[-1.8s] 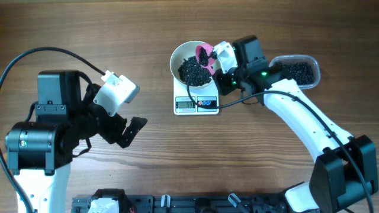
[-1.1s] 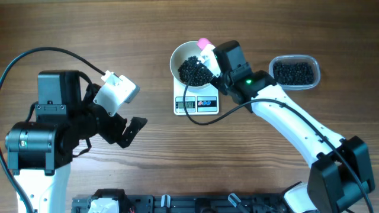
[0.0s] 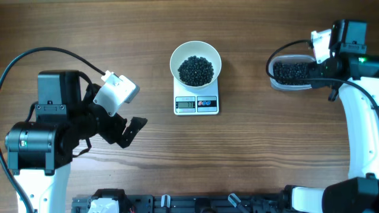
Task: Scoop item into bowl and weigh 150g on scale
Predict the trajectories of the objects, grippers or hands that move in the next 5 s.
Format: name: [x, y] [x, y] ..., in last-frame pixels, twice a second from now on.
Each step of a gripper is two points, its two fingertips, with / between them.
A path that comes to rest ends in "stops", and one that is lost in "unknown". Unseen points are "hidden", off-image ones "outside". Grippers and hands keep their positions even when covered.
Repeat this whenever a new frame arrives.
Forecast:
pink measuring scoop: hidden hidden hidden hidden hidden [299, 77] [295, 68] [255, 49] [216, 50] [212, 50] [210, 51]
robot's right gripper: [323, 72]/[323, 72] [311, 87]/[312, 87] [315, 85]/[315, 85] [299, 87]/[299, 87] [286, 91]/[286, 91] [294, 94]/[294, 94] [294, 84]/[294, 84] [250, 69]/[250, 69] [217, 71]/[217, 71] [223, 69]/[224, 69] [223, 69]/[223, 68]

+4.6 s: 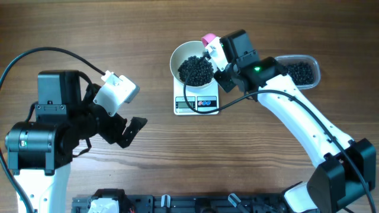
pink measuring scoop: [212, 50] [209, 51] [230, 56] [278, 66] [299, 71] [299, 76] stops
robot's right gripper: [224, 69]/[224, 69] [223, 69]/[223, 68] [228, 73]/[228, 73] [289, 83]/[290, 83] [304, 91]/[305, 91] [304, 94]/[308, 92] [296, 88]/[309, 86] [304, 62]/[335, 81] [291, 89]/[307, 114] [297, 103]/[306, 128] [304, 91]/[311, 112]

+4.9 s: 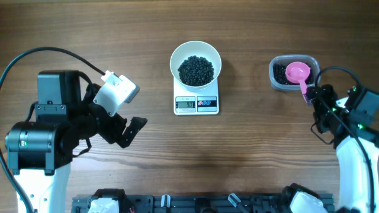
pink measuring scoop: [299, 78] [299, 78] [299, 77] [299, 77] [305, 76] [300, 86] [339, 64] [313, 62] [313, 67] hidden hidden
robot's right gripper: [308, 90]/[315, 112] [302, 86]/[306, 100] [302, 87]/[305, 96] [299, 89]/[300, 91] [305, 83]/[305, 84] [303, 97]/[303, 97] [339, 77]/[340, 78] [321, 70]/[322, 70] [316, 70]/[316, 70] [307, 79]/[307, 79] [293, 85]/[293, 85]

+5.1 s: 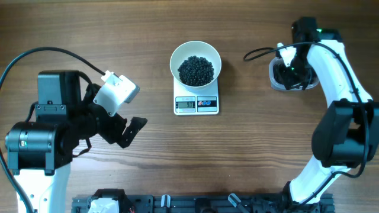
pink measuring scoop: hidden hidden [294, 76] [296, 75] [298, 72] [299, 71] [285, 68] [239, 64] [211, 60] [205, 61] [205, 61]
robot's right gripper: [291, 86]/[292, 85] [296, 89]/[296, 89] [299, 88]/[299, 88] [290, 90]/[291, 90] [303, 89]/[303, 89] [302, 91]/[302, 92] [288, 85]/[288, 85] [246, 84]/[246, 84] [220, 79]/[220, 79] [218, 73]/[218, 73] [215, 77]/[216, 77]

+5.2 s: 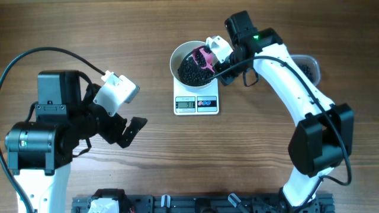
pink measuring scoop: [205, 60] [206, 57] [206, 54] [207, 51] [207, 49] [220, 28] [308, 49] [297, 65] [288, 71] stops
robot's right gripper: [217, 75]/[218, 75] [220, 74]/[221, 74] [222, 73]/[222, 73] [222, 68]/[222, 68] [225, 64]/[225, 64] [235, 50]/[235, 50] [310, 74]/[310, 74] [300, 86]/[300, 86] [290, 91]/[291, 91] [286, 91]/[286, 90] [292, 88]/[292, 88]

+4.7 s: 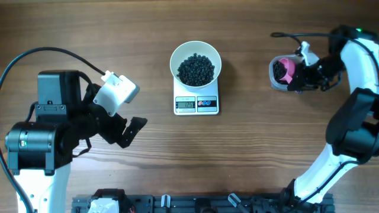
pink measuring scoop: [287, 72] [290, 72] [290, 69] [260, 60] [230, 55] [203, 61] [210, 54] [212, 49] [208, 48] stops
robot's right gripper: [289, 88]/[289, 88] [291, 90]/[291, 90] [297, 87]/[297, 87] [284, 78]/[284, 78] [233, 77]/[233, 77] [216, 80]/[216, 80] [219, 74]/[220, 74] [220, 70]/[221, 70] [217, 69]/[217, 69] stops

